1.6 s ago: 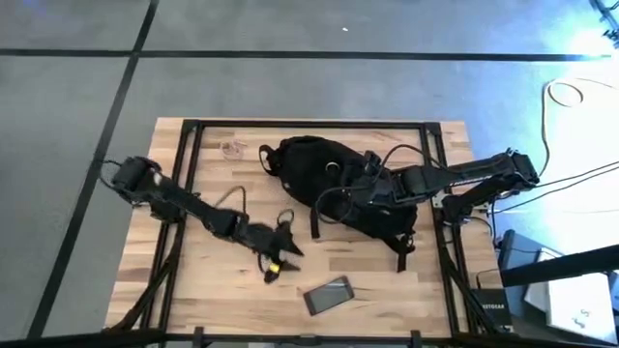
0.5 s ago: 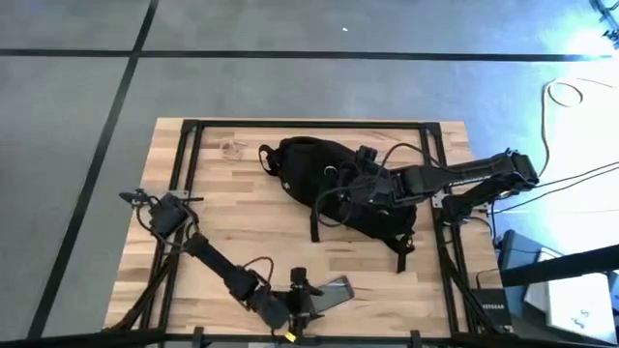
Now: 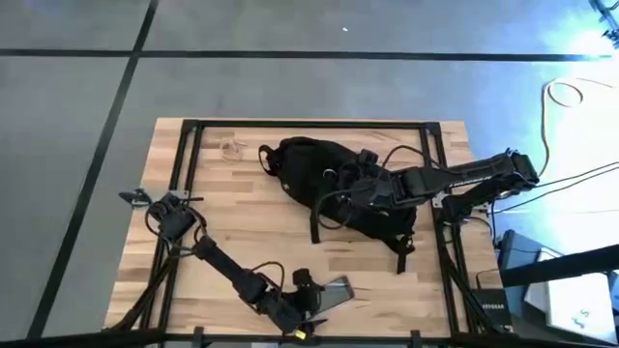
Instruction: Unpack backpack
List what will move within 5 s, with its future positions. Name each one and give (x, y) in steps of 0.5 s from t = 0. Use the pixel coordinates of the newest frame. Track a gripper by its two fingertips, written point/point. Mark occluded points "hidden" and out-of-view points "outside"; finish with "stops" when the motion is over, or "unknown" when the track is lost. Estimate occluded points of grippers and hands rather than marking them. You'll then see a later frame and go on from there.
smartphone: (329, 296) (329, 296) (329, 296) (330, 293) (328, 285) (323, 273) stops
left gripper: (325, 289)/(328, 319) (324, 288)/(327, 317) (323, 287)/(326, 314) (321, 284)/(327, 308) (318, 276)/(323, 298) (318, 263)/(320, 285) (321, 256)/(321, 279) stops
right gripper: (336, 176)/(336, 183) (336, 177)/(336, 184) (336, 178)/(336, 184) (336, 178)/(336, 185) (336, 178)/(336, 185) (336, 179)/(336, 186) (336, 179)/(336, 186) (335, 179)/(336, 186) (335, 179)/(336, 188) (335, 184)/(339, 201) (352, 194)/(362, 215)

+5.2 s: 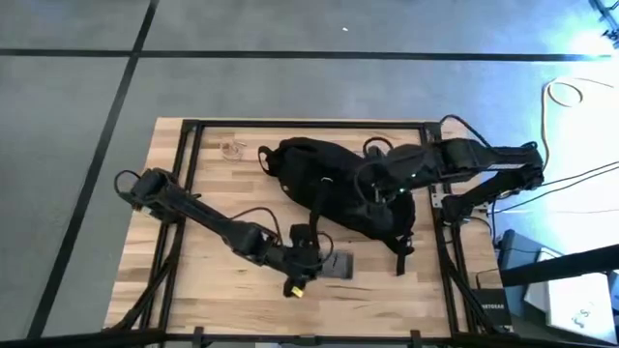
smartphone: (326, 264) (331, 238) (332, 228) (329, 228) (326, 227) (324, 228) (324, 228) (332, 216) (356, 203) (367, 201) (369, 195)
left gripper: (322, 252)/(319, 275) (323, 230)/(321, 248) (322, 223)/(320, 237) (318, 225)/(319, 238) (315, 227)/(318, 239) (312, 228)/(317, 240) (307, 226)/(320, 243) (308, 221)/(319, 247) (313, 213)/(320, 244) (323, 207)/(327, 241) (331, 197)/(336, 233)
right gripper: (362, 198)/(373, 220) (358, 213)/(365, 238) (349, 218)/(355, 243) (338, 218)/(344, 240) (327, 218)/(333, 238) (323, 220)/(328, 235) (324, 222)/(327, 233) (334, 211)/(334, 222) (360, 199)/(357, 209) (370, 196)/(367, 206) (371, 190)/(368, 200)

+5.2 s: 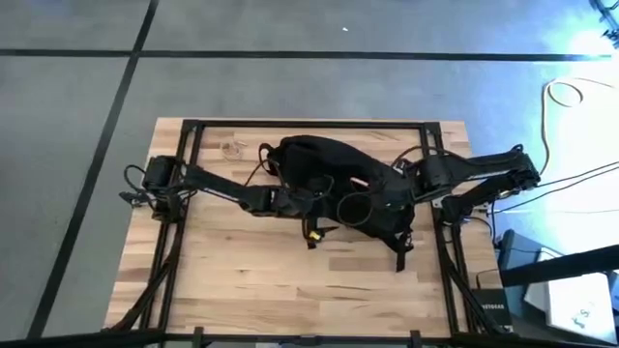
smartphone: (371, 190) (367, 197) (363, 185) (359, 182) (351, 185) (345, 193) (339, 189) (338, 179) (334, 180) (330, 183) (335, 186)
right gripper: (372, 187)/(369, 196) (367, 192)/(364, 202) (362, 180)/(359, 189) (358, 177)/(355, 187) (351, 180)/(348, 189) (344, 189)/(342, 197) (339, 184)/(337, 192) (337, 174)/(335, 183) (333, 175)/(332, 184) (331, 178)/(330, 186) (335, 181)/(333, 192)

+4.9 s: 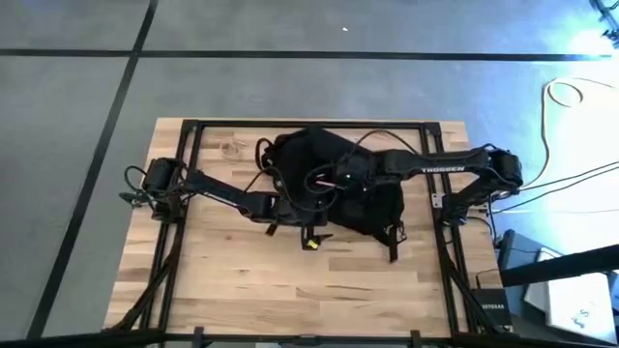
black backpack: (336, 183) (337, 184) (337, 184) (337, 184) (337, 184) (337, 184) (337, 184) (337, 184) (337, 184) (337, 184) (337, 195)
smartphone: (335, 187) (337, 186) (339, 185) (339, 185) (339, 185) (339, 185) (339, 185) (340, 189) (341, 193) (341, 196) (337, 211)
left gripper: (331, 197)/(335, 235) (331, 197)/(335, 235) (331, 197)/(335, 235) (329, 201)/(332, 239) (325, 214)/(327, 251) (322, 222)/(323, 258) stops
right gripper: (335, 182)/(333, 191) (336, 177)/(335, 195) (339, 172)/(338, 192) (346, 183)/(347, 204) (349, 193)/(354, 215) (334, 189)/(339, 211) (330, 188)/(334, 207) (338, 187)/(340, 202) (346, 186)/(347, 196) (342, 190)/(343, 199) (336, 203)/(338, 211)

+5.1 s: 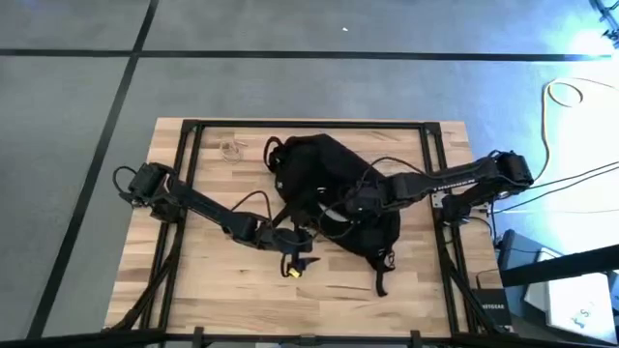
black backpack: (337, 198) (337, 204) (338, 205) (338, 203) (340, 200) (350, 190) stops
left gripper: (320, 224)/(321, 259) (327, 204)/(330, 237) (327, 197)/(332, 228) (327, 198)/(331, 229) (324, 199)/(328, 229) (312, 192)/(318, 220) (304, 191)/(308, 217) (275, 183)/(274, 203) (246, 160)/(244, 181) (240, 153)/(235, 172) (233, 145)/(226, 162)
right gripper: (335, 206)/(338, 214) (344, 212)/(346, 219) (337, 207)/(343, 223) (330, 201)/(335, 217) (331, 192)/(334, 205) (361, 172)/(363, 182) (360, 173)/(362, 183) (354, 184)/(356, 194) stops

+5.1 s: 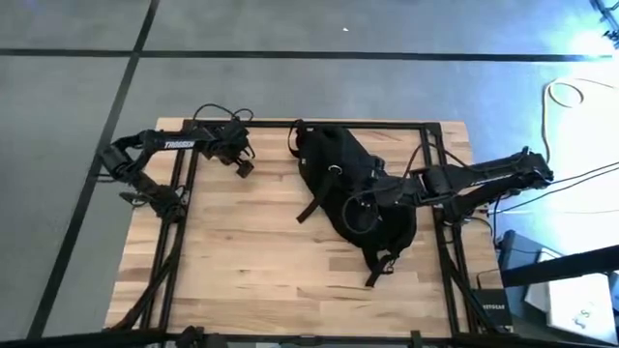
coiled white cable: hidden hidden hidden hidden (285, 214) (313, 231) (315, 233) (318, 234) (322, 234) (329, 230) (350, 213)
left gripper: (232, 144)/(224, 160) (232, 150)/(228, 157) (239, 161)/(236, 165) (259, 193)/(257, 196) (286, 227)/(284, 230) (309, 246)/(306, 250) (304, 246)/(300, 251) (307, 243)/(303, 249) (311, 240)/(307, 247) (317, 230)/(312, 240) (327, 204)/(324, 219)
right gripper: (352, 189)/(354, 198) (352, 189)/(354, 198) (352, 188)/(354, 197) (351, 187)/(353, 197) (349, 191)/(351, 207) (348, 202)/(350, 228) (338, 213)/(340, 240) (333, 217)/(337, 237) (329, 222)/(333, 234) (334, 221)/(337, 228) (365, 204)/(368, 210)

